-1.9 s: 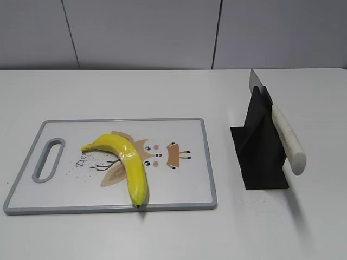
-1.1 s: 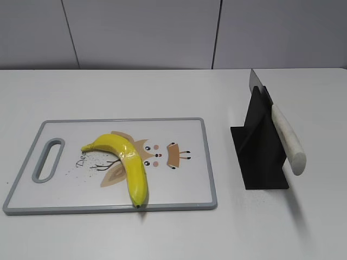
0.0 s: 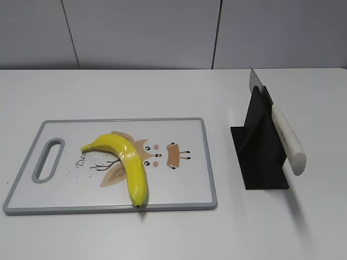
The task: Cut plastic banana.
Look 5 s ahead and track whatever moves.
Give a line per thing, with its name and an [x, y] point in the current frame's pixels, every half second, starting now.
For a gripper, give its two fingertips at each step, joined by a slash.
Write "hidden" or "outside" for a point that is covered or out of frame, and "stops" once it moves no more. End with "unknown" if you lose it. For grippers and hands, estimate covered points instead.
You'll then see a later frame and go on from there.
white-handled knife: [275, 120] [275, 120] [275, 120] [275, 120] [275, 120] [277, 114] [279, 100] [282, 87] [259, 62] [200, 54] [165, 79]
robot's right gripper: outside outside [326, 138]/outside [277, 131]/[315, 129] [270, 150]/[306, 148] [276, 165]/[288, 165] [276, 163]/[288, 163] [283, 135]/[296, 136] [281, 97]/[293, 95] [230, 74]/[236, 67] [226, 103]/[226, 95]

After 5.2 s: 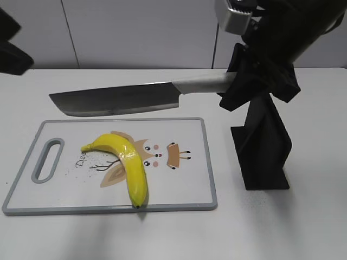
white-handled knife: [158, 95] [147, 92] [140, 86] [146, 117] [147, 144] [147, 131] [149, 101] [159, 77] [185, 71] [212, 65] [250, 63]
robot's left gripper: [14, 27]/[24, 72] [71, 88]/[68, 122] [73, 103]/[73, 103] [96, 136]/[96, 136] [105, 165]/[105, 165] [101, 148]/[101, 148] [81, 98]/[81, 98] [85, 81]/[89, 100] [67, 39]/[83, 70] outside outside
robot's right gripper: [224, 104]/[222, 95] [207, 99]/[204, 91] [196, 98]/[194, 90] [197, 120]/[195, 112] [200, 157]/[200, 150] [203, 137]/[202, 129] [209, 91]/[208, 81] [213, 90]/[212, 81] [234, 85]/[233, 77] [239, 80]/[245, 75] [258, 90]/[268, 88]

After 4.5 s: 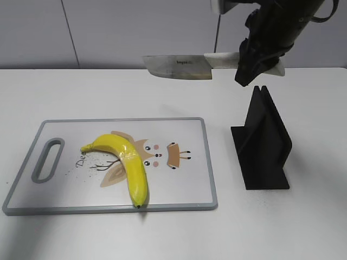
white-handled knife: [210, 66] [248, 63] [282, 66] [297, 83] [297, 84] [288, 95] [286, 111] [287, 125] [281, 135] stops
robot's right gripper: [239, 81]/[245, 75] [257, 90]/[267, 88] [291, 92]/[303, 93] [308, 109]/[321, 110] [307, 115]/[320, 115] [293, 122]/[306, 122] [294, 141]/[306, 142] [289, 155]/[306, 156] [264, 135]/[303, 136] [324, 138]/outside outside

